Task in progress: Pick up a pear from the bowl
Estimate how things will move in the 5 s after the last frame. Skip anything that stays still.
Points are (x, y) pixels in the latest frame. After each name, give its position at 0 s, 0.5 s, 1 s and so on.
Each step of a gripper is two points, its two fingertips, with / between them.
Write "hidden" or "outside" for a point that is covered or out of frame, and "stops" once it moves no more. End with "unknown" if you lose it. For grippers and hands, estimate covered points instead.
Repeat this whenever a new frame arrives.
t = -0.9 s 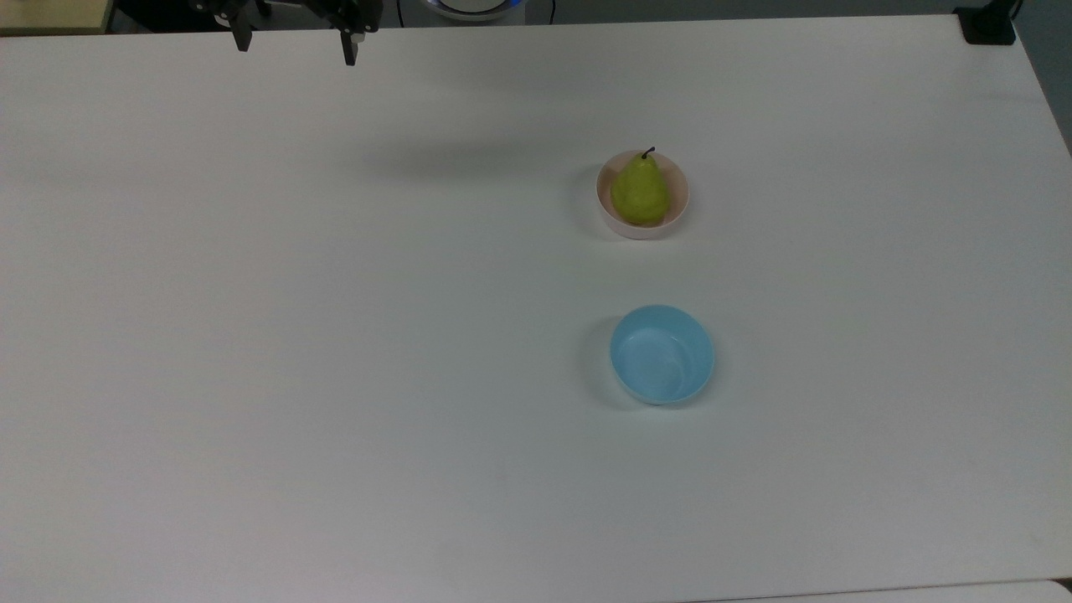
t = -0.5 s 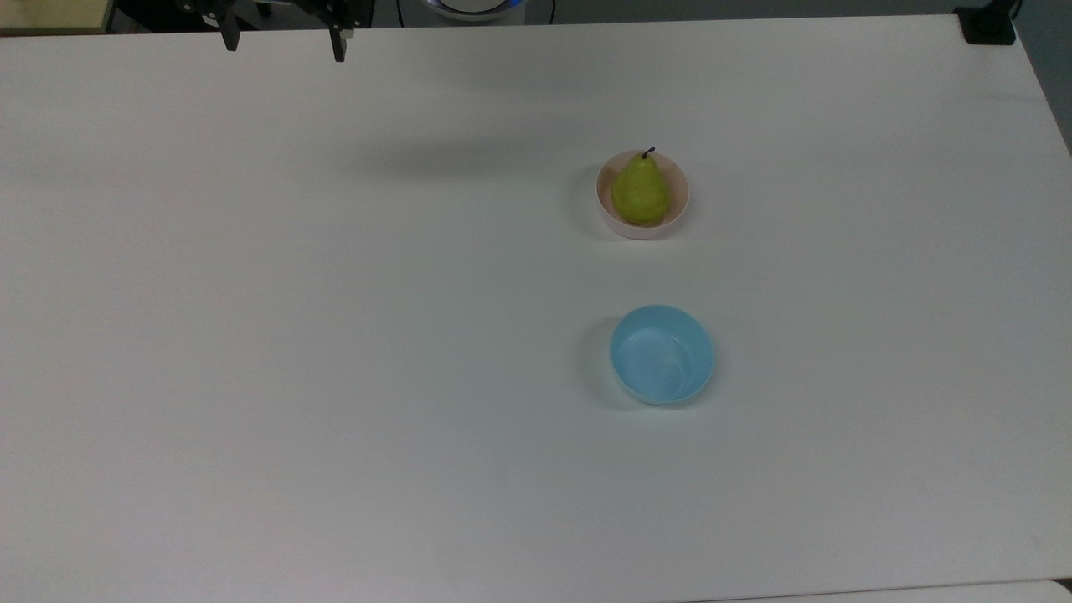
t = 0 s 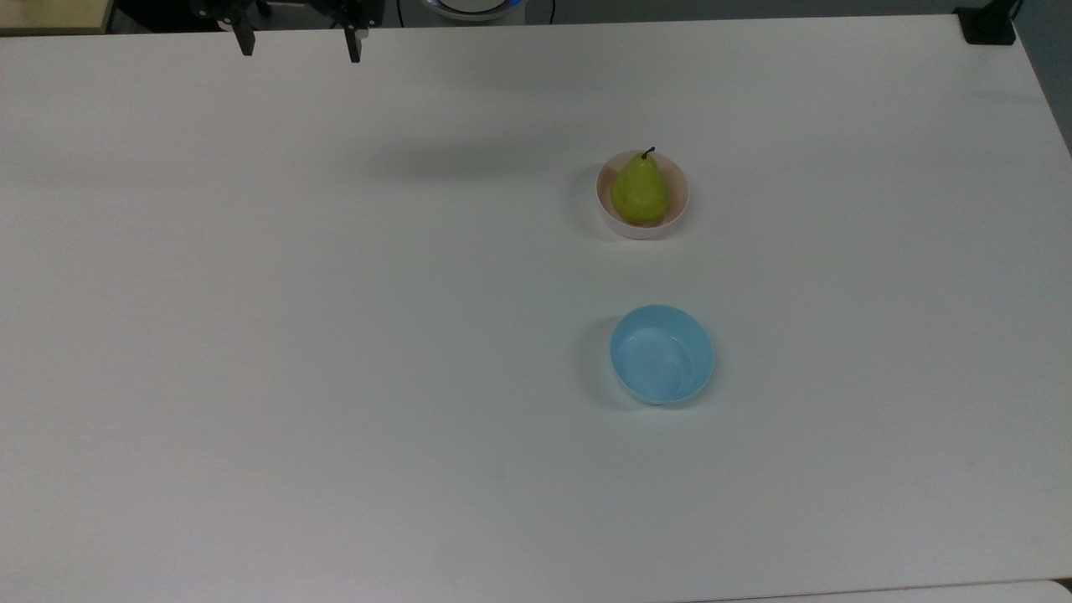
green pear: (640, 191) (640, 191) (640, 191) (640, 191) (640, 191) (640, 191) (644, 184) (558, 169) (474, 178) (439, 222) (431, 233)
gripper: (258, 54)/(354, 61) (323, 81)/(416, 80) (476, 139)/(556, 122) (572, 153)/(640, 130) (616, 183)/(676, 165) (621, 189)/(667, 176) (625, 189)/(666, 177) (569, 149)/(619, 140) (415, 168)/(465, 160) (412, 218)/(458, 210) (388, 221)/(460, 210)

